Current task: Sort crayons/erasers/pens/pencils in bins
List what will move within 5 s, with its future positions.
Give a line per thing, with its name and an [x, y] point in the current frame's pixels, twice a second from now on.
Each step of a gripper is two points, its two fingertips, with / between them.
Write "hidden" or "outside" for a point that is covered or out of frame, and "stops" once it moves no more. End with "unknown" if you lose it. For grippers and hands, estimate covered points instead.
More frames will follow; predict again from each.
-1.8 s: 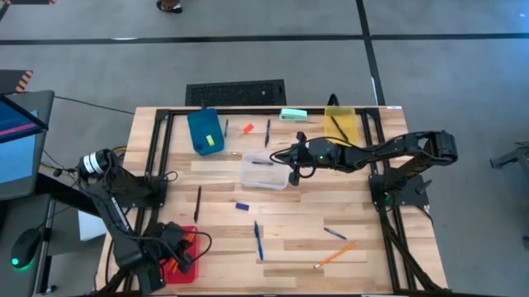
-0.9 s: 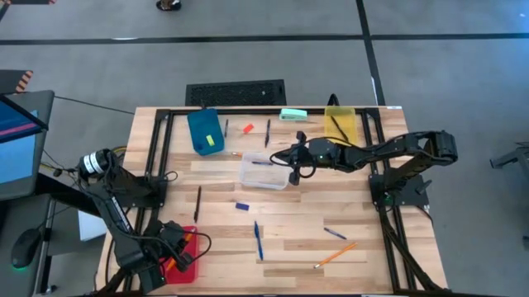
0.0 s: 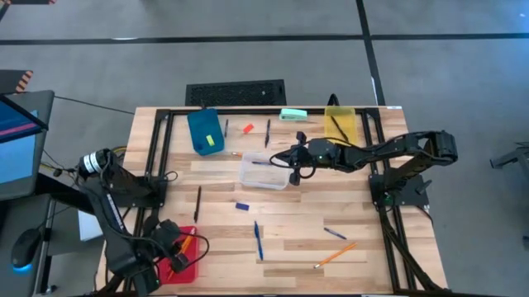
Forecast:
robot's left gripper: [181, 234]/[185, 239] [205, 220]/[205, 220] [241, 220]/[241, 220] [242, 201]/[241, 203] [242, 198]/[241, 207] [242, 202]/[241, 211] [240, 207]/[239, 210] [230, 198]/[229, 200] [216, 155]/[217, 157] [207, 131]/[208, 133] [205, 129]/[206, 130]
robot's right gripper: [275, 157]/[275, 157] [275, 168]/[275, 168] [287, 165]/[287, 165] [293, 161]/[293, 161] stops

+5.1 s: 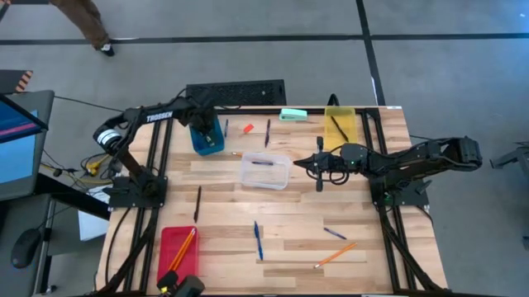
robot's left gripper: [204, 128]/[206, 130] [201, 127]/[203, 131] [202, 127]/[204, 131] [226, 138]/[226, 138] [235, 154]/[235, 154] [234, 159]/[234, 159] [235, 159]/[235, 159] [234, 154]/[234, 154] stops
robot's right gripper: [294, 164]/[294, 163] [293, 166]/[293, 166] [293, 164]/[293, 164] [299, 171]/[299, 171] [310, 184]/[310, 184] [320, 196]/[320, 196] [317, 204]/[318, 204] [280, 218]/[280, 218] [269, 222]/[269, 222] [253, 236]/[254, 235] [248, 244]/[256, 241]

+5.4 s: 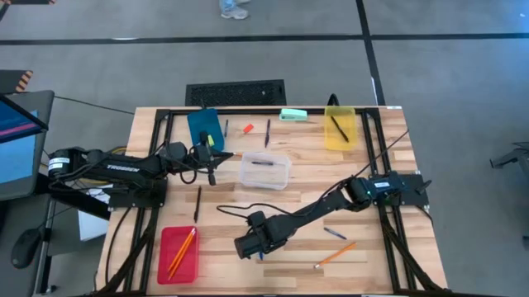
blue pen: [258, 240] [265, 248] [270, 254] hidden hidden hidden hidden [272, 255] hidden hidden hidden
robot's right gripper: [253, 242]/[261, 239] [255, 242]/[261, 240] [258, 245]/[266, 238] [264, 259]/[270, 251] [264, 258]/[269, 249] [267, 261]/[270, 252] [272, 252]/[273, 248] [272, 240]/[274, 236] [282, 227]/[283, 224] [282, 218]/[282, 217] [278, 217]/[278, 217]

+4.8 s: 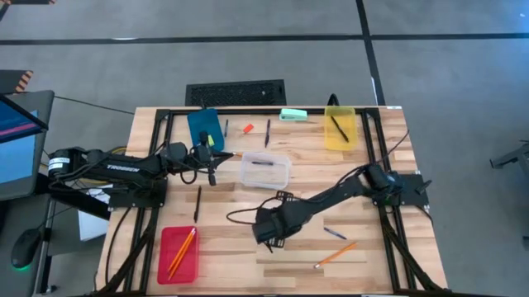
blue pen: hidden [279, 219] [279, 219] [278, 217] [277, 214] [277, 210] [312, 158] hidden hidden hidden hidden
robot's right gripper: [277, 215]/[277, 215] [280, 219]/[280, 217] [287, 224]/[288, 213] [288, 220]/[288, 215] [288, 218]/[288, 214] [286, 215]/[287, 211] [318, 168]/[321, 165] [342, 136]/[345, 135] [340, 130]/[343, 129] [339, 133]/[342, 132] [338, 133]/[345, 128]

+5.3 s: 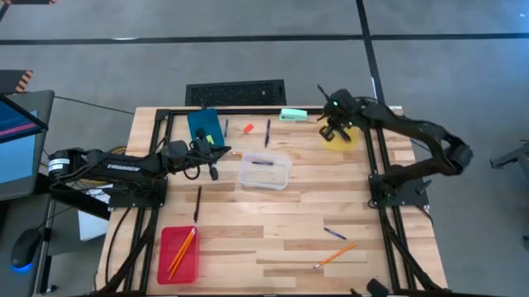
robot's left gripper: [231, 148]/[231, 148] [243, 152]/[243, 152] [253, 131]/[253, 131] [253, 118]/[254, 120] [249, 119]/[252, 126] [248, 122]/[251, 128] [247, 125]/[250, 131] [247, 128]/[248, 131] [247, 122]/[248, 125] [241, 119]/[241, 122] [229, 119]/[230, 121]
robot's right gripper: [327, 121]/[328, 119] [307, 138]/[307, 137] stops

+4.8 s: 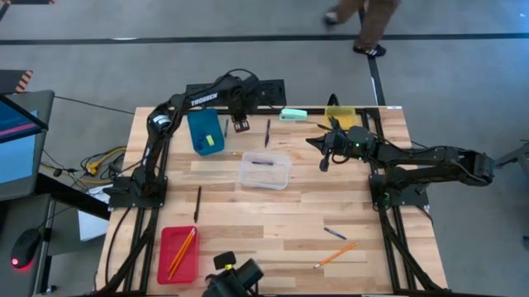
robot's left gripper: [238, 117]/[239, 120] [221, 116]/[222, 118] [207, 121]/[209, 123] [208, 125]/[209, 127] [206, 126]/[209, 130] [210, 129]/[212, 132] [247, 134]/[247, 134] [265, 130]/[267, 132] [265, 124]/[269, 130] [264, 122]/[268, 128] [262, 120]/[266, 124]

